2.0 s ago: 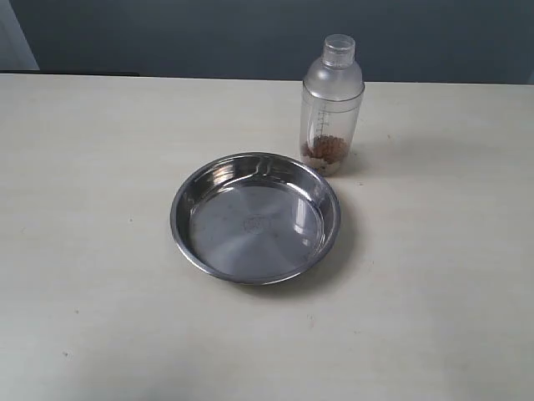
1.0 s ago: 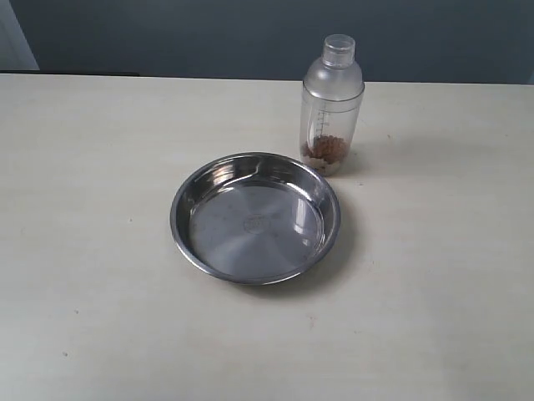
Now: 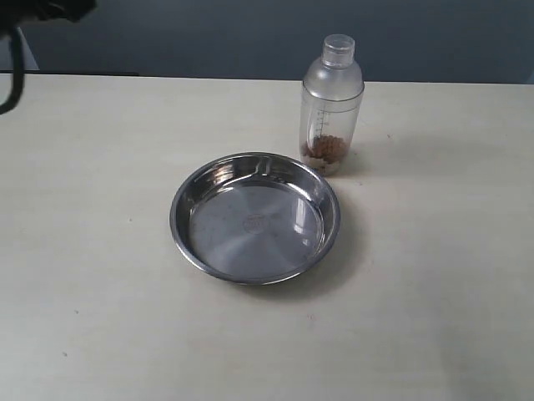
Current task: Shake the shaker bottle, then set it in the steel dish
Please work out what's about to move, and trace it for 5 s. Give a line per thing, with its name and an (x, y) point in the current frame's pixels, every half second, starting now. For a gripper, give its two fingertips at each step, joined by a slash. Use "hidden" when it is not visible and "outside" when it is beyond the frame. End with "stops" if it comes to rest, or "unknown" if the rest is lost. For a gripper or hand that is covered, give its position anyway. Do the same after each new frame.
robot's left gripper: outside (189, 12)/(239, 40) (268, 49)/(317, 92) (286, 78)/(331, 113) (309, 94)/(352, 128) (304, 93)/(350, 121) (306, 93)/(351, 121) (318, 89)/(364, 117) (311, 96)/(358, 120) (315, 83)/(362, 108) (314, 90)/(361, 113)

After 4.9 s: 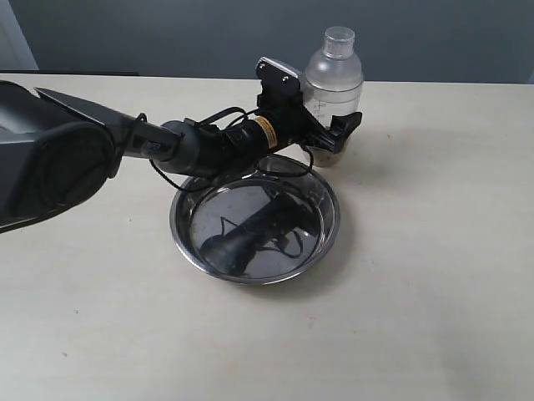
clear plastic shaker bottle: (332, 99) (328, 96) (337, 57) (328, 36) (169, 8) (104, 29) (69, 58) (44, 70) (28, 84) (26, 84) (24, 62)
robot's left gripper: (314, 87)/(361, 110) (309, 91)/(357, 109) (321, 91)/(363, 109) (309, 26)/(360, 47) outside outside/(154, 14) outside/(108, 5) (3, 1)/(83, 18) outside/(71, 75) outside/(67, 52) (8, 97)/(83, 104)

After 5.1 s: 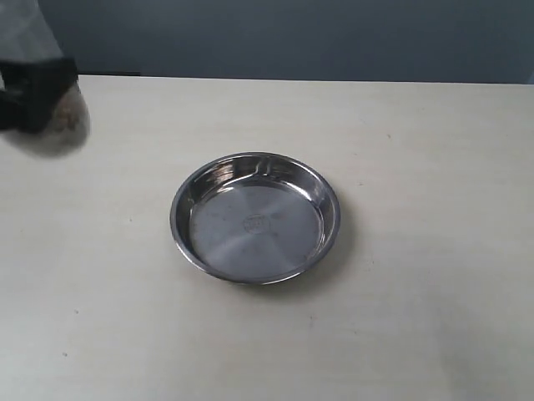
clear plastic shaker bottle: (23, 57) (29, 116) (34, 142) (32, 133) (27, 116) (28, 142) (10, 117) (3, 121) (58, 75) (36, 82) (71, 60)
robot's left gripper: outside/(65, 44) outside/(62, 72) outside/(76, 104) outside/(76, 98) (16, 134)/(89, 150) (6, 135)/(81, 149) outside/(64, 127) outside/(36, 121) (51, 66)/(121, 105) (34, 54)/(102, 79) (72, 57)/(133, 103)

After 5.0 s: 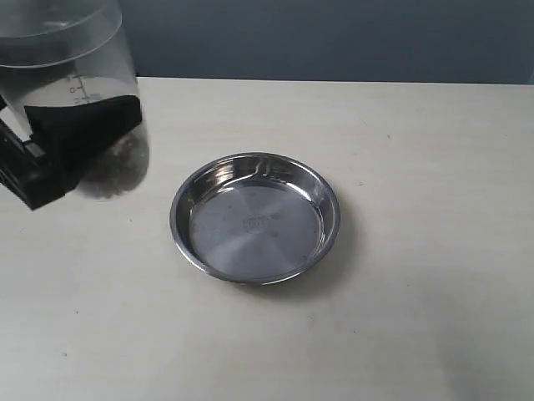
clear plastic shaker bottle: (71, 60) (42, 74) (74, 67) (95, 82) (140, 96) (132, 88) (92, 79) (120, 86) (152, 104) (177, 129) (201, 93)
robot's left gripper: (72, 57)/(133, 103) outside/(64, 79) (54, 52)/(114, 63) (145, 57)/(184, 97) (176, 93)/(201, 158) (176, 83)/(198, 151) (171, 83)/(199, 141) (184, 109)/(208, 169) (179, 95)/(206, 139) (199, 119)/(234, 164) (226, 103)/(258, 158)

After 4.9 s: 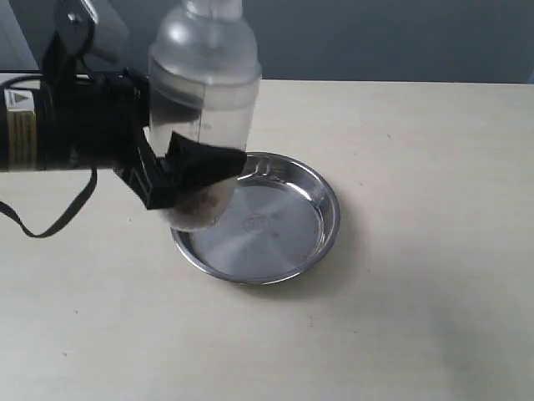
clear plastic shaker bottle: (203, 102) (196, 56) (210, 44) (216, 60) (219, 73) (219, 77) (205, 51) (204, 31) (219, 57) (223, 56) (218, 40)
robot's left gripper: (213, 113)/(248, 164) (231, 106)/(263, 159) (267, 97)/(274, 184) (208, 24)/(257, 53) (249, 30)/(291, 71) (247, 69)/(284, 114) (221, 38)/(267, 83) (157, 0)/(220, 2) (218, 73)/(266, 104) outside/(280, 25) (220, 16)/(274, 54)

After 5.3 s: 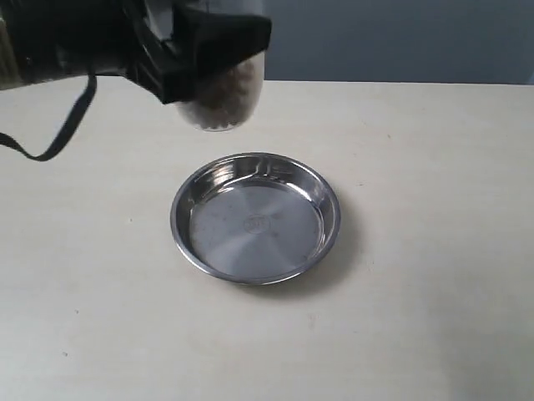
clear plastic shaker bottle: (209, 21) (204, 59) (198, 97) (194, 94) (198, 36) (202, 50) (210, 78) (224, 113) (239, 148) (247, 160) (249, 164)
robot's left gripper: outside/(272, 42) (206, 126)/(253, 163) (200, 36)/(255, 76) (208, 92)/(256, 136) (216, 48)/(268, 94) outside/(271, 45) (237, 97)/(281, 141) (236, 115)/(279, 151) (239, 142)/(279, 168) (246, 150)/(284, 180) (246, 154)/(284, 182)

